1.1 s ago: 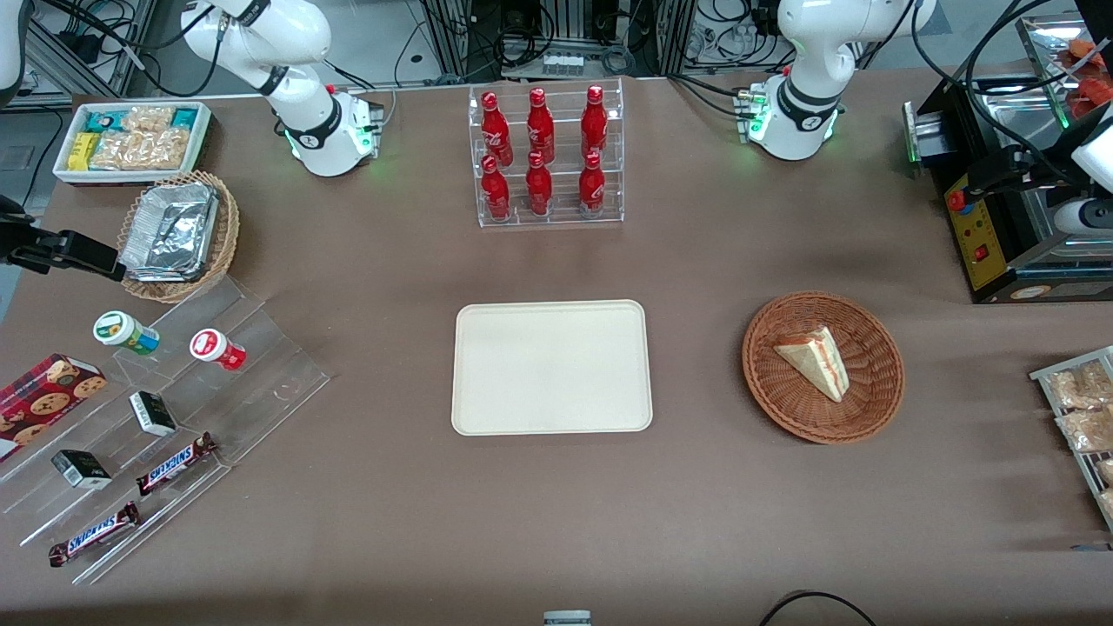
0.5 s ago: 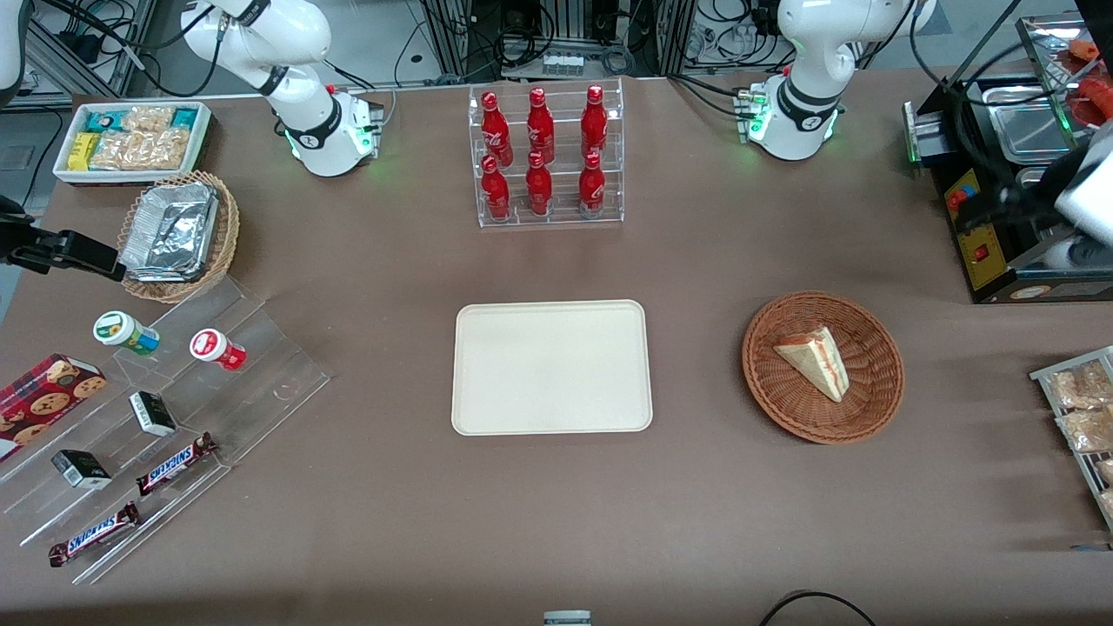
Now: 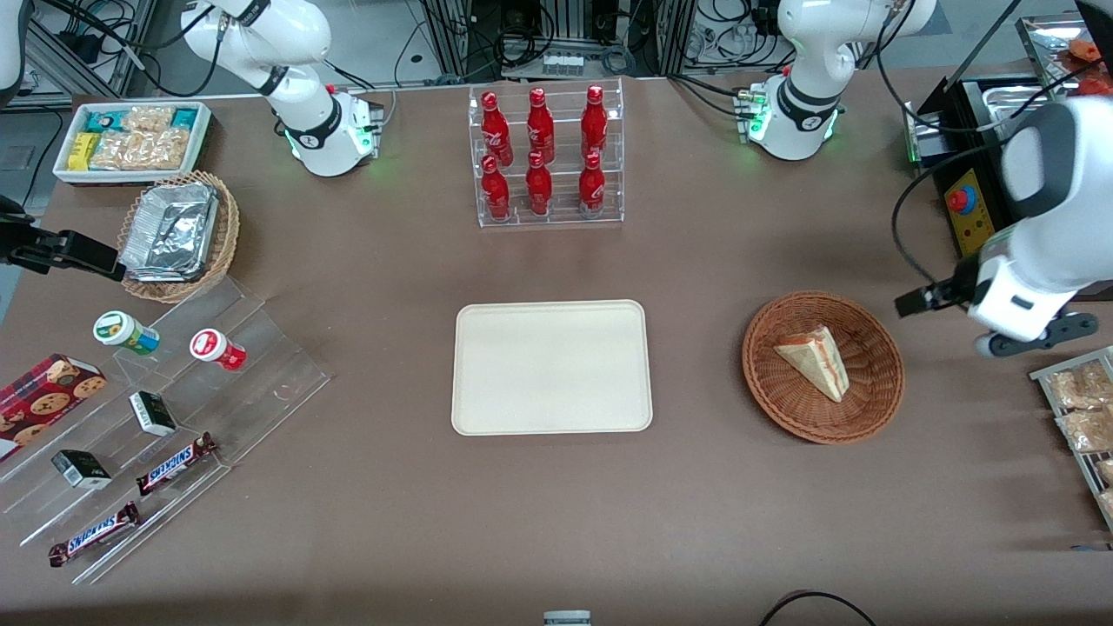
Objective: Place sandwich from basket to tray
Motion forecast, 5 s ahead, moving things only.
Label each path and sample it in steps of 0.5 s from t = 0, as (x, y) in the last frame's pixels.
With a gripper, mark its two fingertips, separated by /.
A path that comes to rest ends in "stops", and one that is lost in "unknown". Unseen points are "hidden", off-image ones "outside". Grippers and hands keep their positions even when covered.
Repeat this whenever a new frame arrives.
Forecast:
triangular sandwich: (816, 362) (816, 362) (816, 362) (816, 362) (819, 364) (770, 355) (679, 340) (582, 352) (558, 357) (551, 362) (550, 363)
gripper: (902, 310)/(959, 294) (829, 348)/(866, 319) (807, 354)/(842, 325) (799, 358)/(831, 330) (811, 356)/(823, 346) (797, 329)/(807, 323) (670, 310)/(679, 308) (578, 323)/(586, 322) (557, 335)/(565, 335) (549, 343)/(558, 343) (534, 350)/(573, 347)

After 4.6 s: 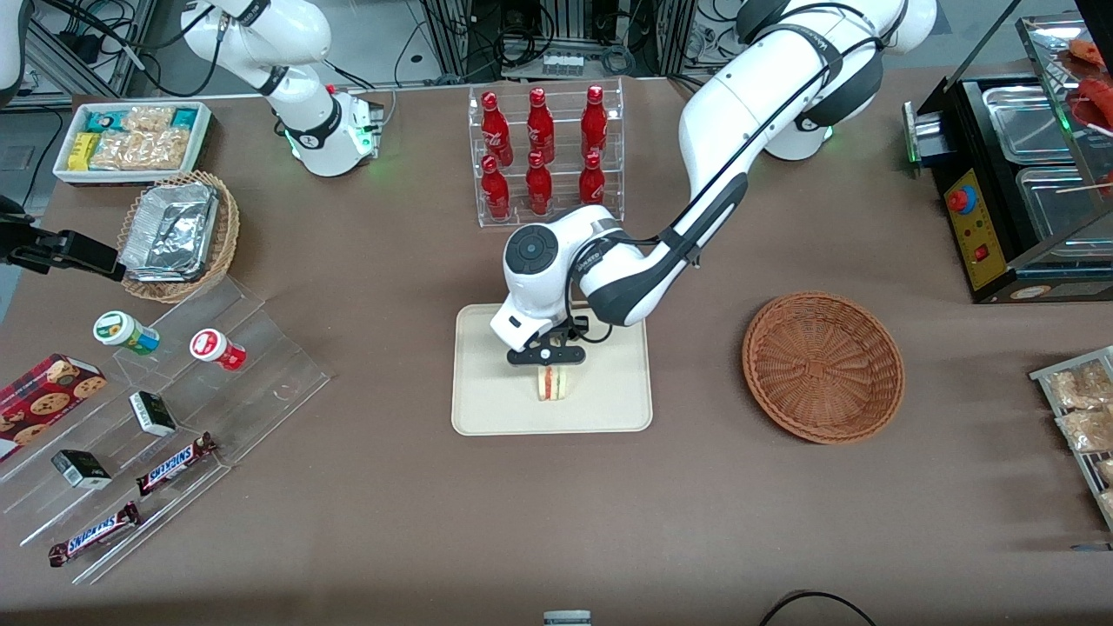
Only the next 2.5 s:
gripper: (546, 345)/(561, 344) (536, 350)/(583, 345) (612, 322)/(668, 300) (717, 296)/(780, 271) (847, 271)/(918, 255) (970, 225)/(1047, 221)

